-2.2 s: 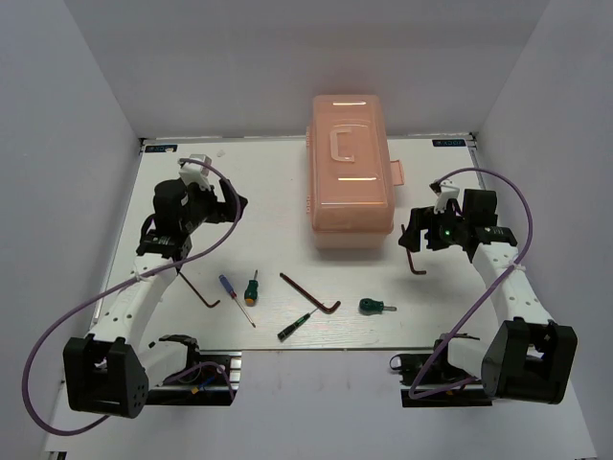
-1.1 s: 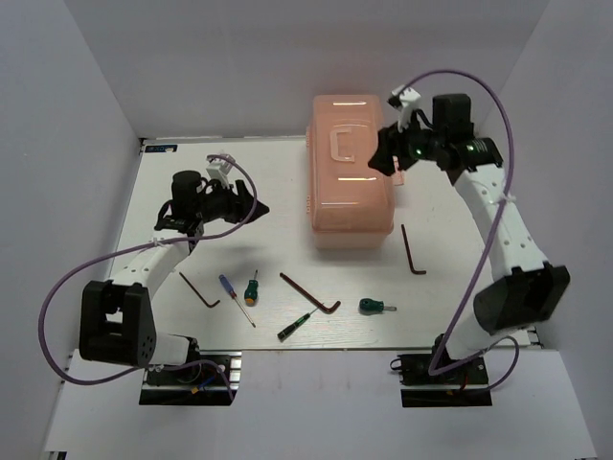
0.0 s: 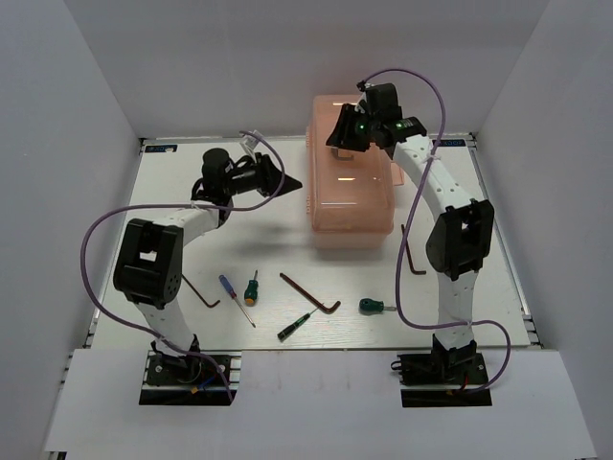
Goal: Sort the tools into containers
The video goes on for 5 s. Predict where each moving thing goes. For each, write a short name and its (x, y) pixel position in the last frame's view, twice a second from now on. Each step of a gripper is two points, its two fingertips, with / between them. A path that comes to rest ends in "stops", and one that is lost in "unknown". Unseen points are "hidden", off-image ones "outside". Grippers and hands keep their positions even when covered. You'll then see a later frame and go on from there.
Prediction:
robot's left gripper: (296, 181)/(302, 184) (311, 173)/(318, 177) (312, 137)/(322, 142) (321, 141)/(333, 143) (323, 138)/(335, 140) (305, 156)/(321, 158) (301, 145)/(318, 149) (317, 144)/(330, 148) (334, 146)/(345, 148) stops
robot's right gripper: (327, 143)/(338, 146) (335, 145)/(337, 145) (336, 143)/(338, 144) (337, 143)/(338, 144) (332, 144)/(334, 145) (330, 143)/(341, 147) (329, 144)/(338, 147) (328, 141)/(335, 145) (330, 138)/(336, 142) (367, 129)/(381, 131) (399, 188)/(414, 195)

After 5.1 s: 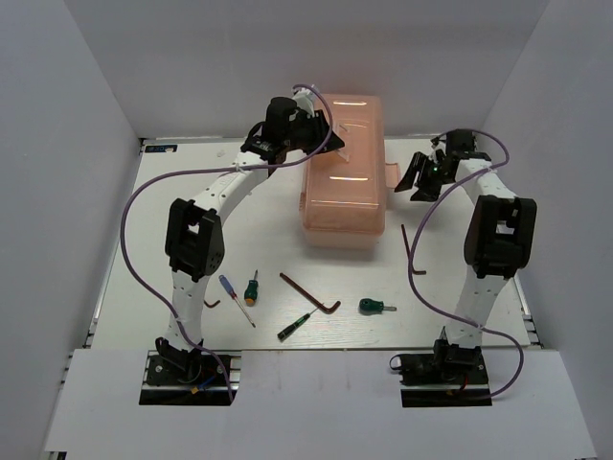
pink plastic toolbox: (345, 172) (343, 171) (343, 170) (343, 169) (342, 168) (341, 167) (339, 168) (337, 178) stops
robot's left gripper: (339, 145)/(343, 144) (340, 143)/(344, 142) (341, 140)/(344, 139) (342, 137)/(348, 137) (341, 135)/(344, 134) (298, 125)/(302, 125) (265, 154)/(268, 153) (196, 159)/(223, 152) (204, 187)/(227, 183) (248, 241)/(251, 242) (254, 266)/(264, 269)
robot's right gripper: (396, 190)/(411, 198) (392, 174)/(402, 181) (393, 176)/(394, 178) (395, 176)/(397, 177) (397, 177)/(399, 178) (405, 172)/(407, 173) (412, 172)/(413, 173) (423, 171)/(424, 172) (418, 170)/(433, 178) (444, 231)/(446, 231) (416, 267)/(431, 264)

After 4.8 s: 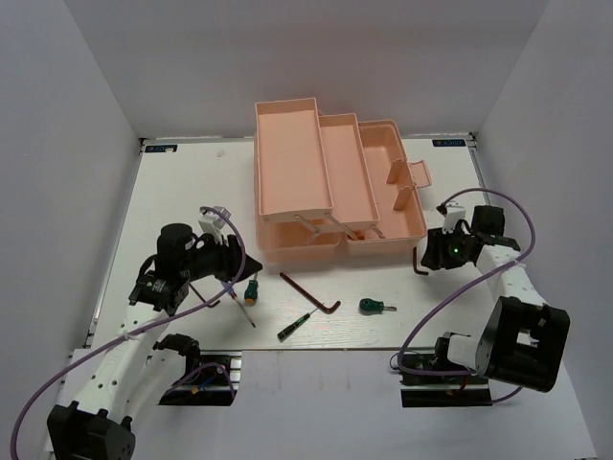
medium brown hex key: (417, 253) (417, 253) (419, 251) (422, 262) (424, 267) (423, 266) (425, 264) (429, 262) (452, 249) (417, 191) (379, 216)
robot's left gripper: (251, 261)/(262, 265) (256, 266)/(266, 269) (263, 269)/(274, 272) (275, 277)/(284, 280) (291, 290)/(302, 294) (300, 297)/(311, 301) (301, 296)/(314, 300) (299, 301)/(313, 305) (300, 303)/(317, 307) (310, 297)/(327, 297) (303, 305)/(320, 303)
robot's right gripper: (423, 262)/(436, 260) (412, 261)/(427, 258) (416, 263)/(420, 261) (422, 273)/(423, 273) (432, 279)/(433, 278) (430, 279)/(431, 279) (427, 276)/(437, 273) (433, 274)/(433, 274) (459, 265)/(459, 265) (422, 208)/(422, 208) (384, 207)/(395, 205)

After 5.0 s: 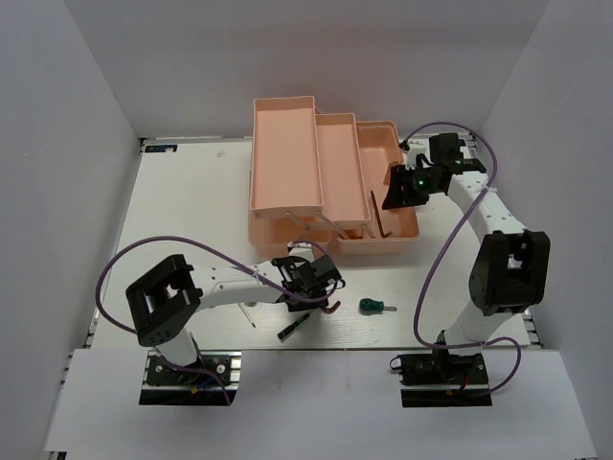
large brown hex key: (310, 295) (316, 293) (338, 289) (382, 252) (378, 206) (371, 205) stops
robot's left gripper: (303, 305)/(320, 303) (315, 302)/(318, 301) (342, 303)/(344, 303) (382, 267)/(384, 268) (389, 192)/(391, 193) (377, 189)/(393, 193) (219, 266)/(234, 260) (202, 309)/(215, 301) (202, 303)/(213, 294) (205, 296)/(208, 293) (208, 296)/(208, 296)
robot's right gripper: (384, 207)/(395, 205) (387, 219)/(398, 217) (391, 227)/(412, 222) (436, 247)/(436, 247) (424, 261)/(444, 257) (425, 261)/(427, 260) (399, 252)/(420, 246) (399, 246)/(421, 237) (400, 245)/(421, 236) (402, 244)/(424, 236) (404, 243)/(426, 235)

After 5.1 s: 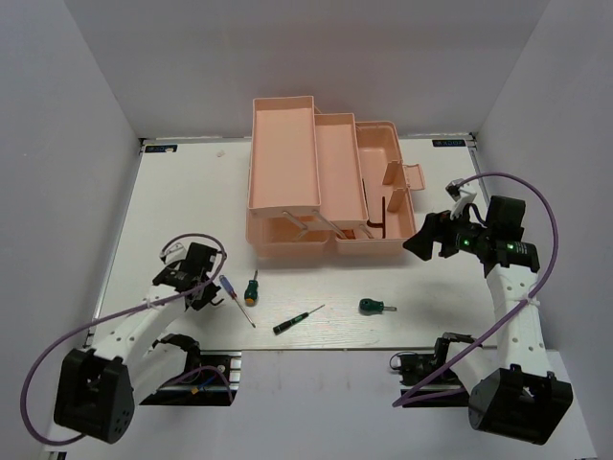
thin brown hex key: (203, 289) (226, 231) (295, 154) (390, 160) (393, 168) hidden hidden hidden hidden hidden hidden
stubby green screwdriver: (375, 307) (375, 307) (375, 307) (375, 307) (375, 307) (375, 307) (375, 307) (375, 306) (373, 298) (365, 260) (347, 193)
robot's left gripper: (207, 296)/(207, 296) (228, 236)/(228, 236) (296, 167)/(296, 167) (385, 165)/(385, 165) (384, 190)/(388, 190) (388, 178)/(389, 179) (297, 264)/(313, 272) (251, 290)/(276, 291) (241, 289)/(266, 289) (248, 286)/(259, 286) (252, 283)/(264, 284)
robot's right gripper: (405, 243)/(426, 235) (416, 239)/(416, 239) (420, 237)/(421, 237) (424, 236)/(427, 236) (412, 240)/(435, 236) (398, 268)/(404, 256) (381, 322)/(383, 301) (374, 315)/(377, 293) (373, 314)/(373, 305) (364, 261)/(366, 250) (340, 197)/(347, 190)

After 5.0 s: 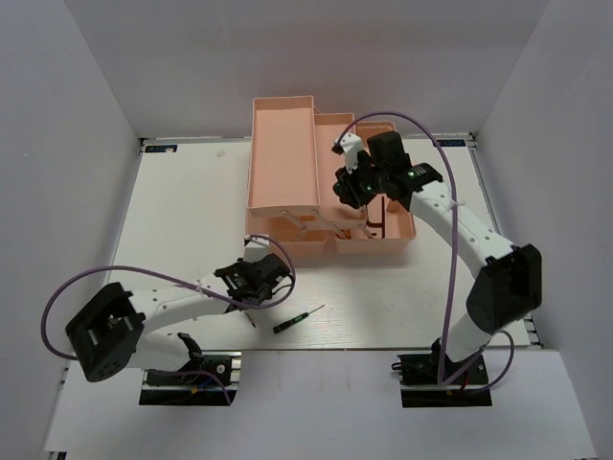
stubby green screwdriver: (348, 193) (332, 206) hidden (331, 212) stops
stubby green screwdriver with orange cap: hidden (306, 248) hidden hidden (350, 178) (350, 178) (350, 178) (350, 178) (350, 178) hidden hidden
slim black and green screwdriver: (296, 320) (296, 320) (296, 320) (296, 320) (296, 320) (296, 320) (296, 320) (303, 309) (298, 248) (282, 181) (280, 179)
robot's left gripper: (251, 285)/(262, 285) (306, 243)/(317, 249) (356, 176)/(368, 180) (337, 172)/(354, 176) (336, 162)/(336, 162) (208, 270)/(232, 264) (206, 299)/(229, 289) (207, 306)/(230, 293) (214, 305)/(237, 291) (219, 303)/(242, 290) (225, 302)/(241, 293)
robot's right gripper: (341, 199)/(348, 193) (360, 184)/(361, 183) (414, 229)/(416, 229) (375, 272)/(389, 251) (360, 290)/(360, 262) (323, 319)/(310, 294) (301, 329)/(293, 313) (302, 322)/(302, 321) (286, 250)/(286, 248) (280, 186)/(291, 166) (315, 164)/(328, 150)

